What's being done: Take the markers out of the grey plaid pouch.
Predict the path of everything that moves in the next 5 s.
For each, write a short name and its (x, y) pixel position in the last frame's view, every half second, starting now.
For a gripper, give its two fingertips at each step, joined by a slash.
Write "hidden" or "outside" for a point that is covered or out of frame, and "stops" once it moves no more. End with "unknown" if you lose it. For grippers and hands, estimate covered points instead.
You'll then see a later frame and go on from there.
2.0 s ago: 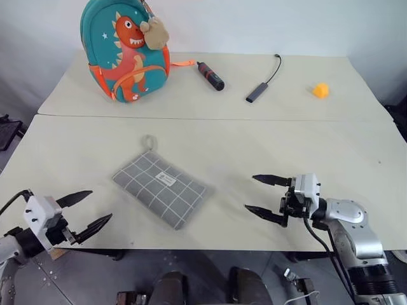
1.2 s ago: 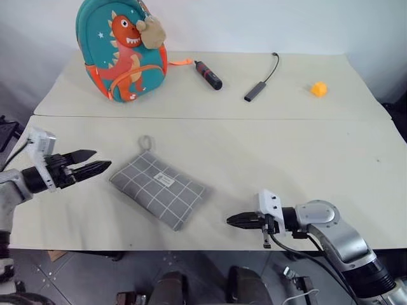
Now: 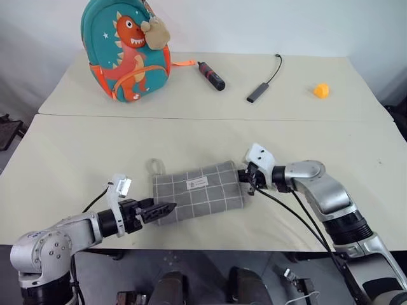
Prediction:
grey plaid pouch: (197, 193) (193, 193) (195, 191) (195, 190) (195, 189) (189, 156) (233, 166) (228, 175) stops
left gripper: (160, 201)/(177, 205) (150, 200)/(155, 200) (157, 195)/(162, 193) (163, 191)/(169, 190) (167, 189)/(174, 187) (170, 165)/(175, 163) (202, 169)/(205, 172) (209, 176)/(207, 175) (205, 177)/(204, 176) stops
right gripper: (228, 175)/(229, 178) (225, 170)/(226, 172) (216, 175)/(219, 177) (215, 178)/(219, 180) (217, 182)/(221, 182) (273, 157)/(270, 174) (240, 142)/(240, 151) (209, 173)/(209, 176) (193, 186)/(193, 189) (189, 179)/(189, 182) (201, 158)/(202, 161)

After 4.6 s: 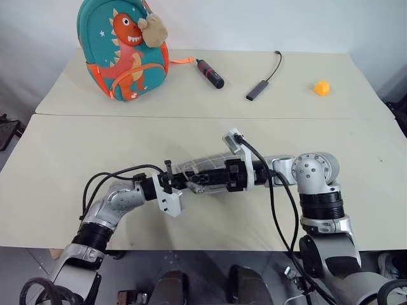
grey plaid pouch: (224, 173) (227, 174) (229, 175) (232, 177) (233, 181) (231, 180) (231, 177) (231, 174) (231, 175) (227, 173) (229, 177)
left gripper: (205, 177)/(204, 175) (203, 178)/(204, 178) (201, 179)/(204, 180) (201, 177)/(203, 180) (207, 180)/(208, 184) (210, 180)/(210, 183) (206, 177)/(208, 180) stops
right gripper: (189, 178)/(189, 181) (204, 153)/(205, 156) (217, 135)/(219, 138) (223, 145)/(223, 147) (216, 172)/(217, 174) (203, 184)/(203, 187) (204, 170)/(204, 173) (215, 148)/(215, 150) (228, 129)/(229, 132) (249, 115)/(249, 118) (240, 148)/(240, 150)

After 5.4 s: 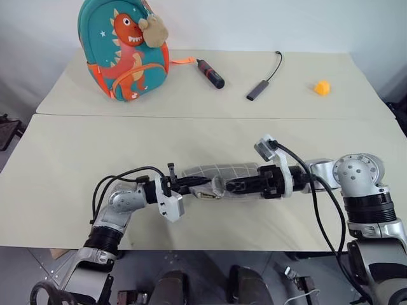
grey plaid pouch: (230, 181) (229, 179) (226, 171) (228, 175) (230, 180) (230, 183) (228, 179) (229, 180) (231, 182) (240, 185) (248, 188)
left gripper: (212, 180)/(211, 182) (209, 178)/(209, 181) (211, 169)/(209, 172) (210, 181)/(212, 183) (211, 193)/(216, 194) (208, 190)/(212, 191) (201, 189)/(205, 189) (201, 190)/(205, 191) (202, 192)/(206, 194) (210, 191)/(214, 193) (218, 190)/(222, 193)
right gripper: (225, 184)/(226, 187) (204, 182)/(204, 185) (202, 183)/(202, 186) (217, 160)/(217, 162) (228, 147)/(229, 149) (247, 140)/(247, 142) (268, 135)/(269, 138) (279, 150)/(280, 152) (288, 172)/(289, 174) (270, 177)/(271, 179) (252, 181)/(253, 184)

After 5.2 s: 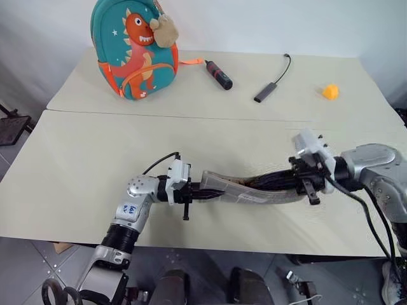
grey plaid pouch: (251, 189) (252, 191) (251, 194) (249, 194) (247, 192) (245, 191) (248, 192) (249, 191) (254, 198) (247, 188) (246, 187)
black marker with red cap: hidden hidden hidden hidden hidden hidden (271, 161) (314, 118) (346, 179) (339, 192) (338, 193)
left gripper: (221, 190)/(226, 193) (222, 190)/(226, 193) (223, 194)/(226, 198) (221, 195)/(223, 200) (217, 195)/(219, 200) (214, 195)/(216, 200) (212, 193)/(213, 198) (211, 191)/(211, 195) (213, 193)/(215, 198) (208, 187)/(210, 193) (208, 186)/(209, 192)
right gripper: (244, 183)/(245, 186) (238, 187)/(240, 191) (232, 192)/(234, 198) (230, 193)/(231, 199) (228, 193)/(229, 197) (227, 192)/(228, 196) (258, 157)/(258, 162) (295, 111)/(294, 118) (332, 176)/(334, 178) (351, 160)/(336, 171) (306, 166)/(294, 176)

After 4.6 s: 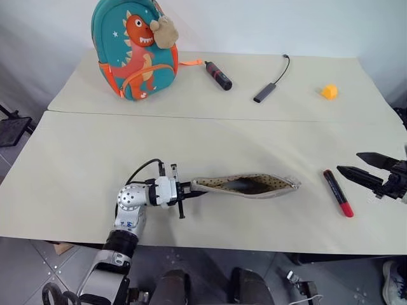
grey plaid pouch: (245, 186) (246, 187) (247, 189) (243, 185) (237, 180) (234, 176) (236, 177) (242, 188) (246, 199) (244, 188) (245, 189)
green highlighter: hidden hidden hidden hidden hidden hidden hidden (252, 177) (275, 146) (324, 186) (320, 193)
left gripper: (207, 186)/(209, 191) (208, 186)/(210, 192) (209, 187)/(211, 192) (210, 186)/(211, 191) (209, 186)/(211, 191) (210, 186)/(211, 192) (211, 187)/(212, 193) (206, 191)/(208, 197) (206, 198)/(208, 203) (209, 192)/(213, 194) (211, 192)/(216, 194)
right gripper: (356, 154)/(336, 167) (293, 169)/(284, 178) (230, 185)/(231, 188) (228, 182)/(228, 189) (220, 179)/(222, 188) (217, 178)/(220, 187) (221, 179)/(223, 187) (246, 173)/(242, 185) (267, 150)/(263, 153) (319, 181)/(315, 183) (325, 180)/(308, 189)

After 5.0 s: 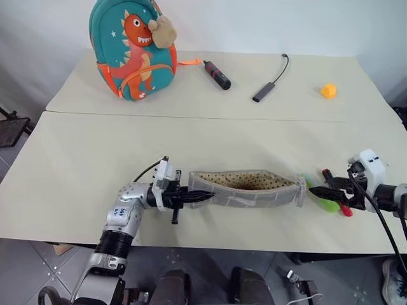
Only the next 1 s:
grey plaid pouch: (245, 189) (178, 181) (111, 173)
left gripper: (211, 192)/(216, 194) (153, 188)/(156, 188) (95, 184)/(97, 182)
right gripper: (325, 180)/(308, 189) (298, 179)/(287, 199) (271, 178)/(265, 210)

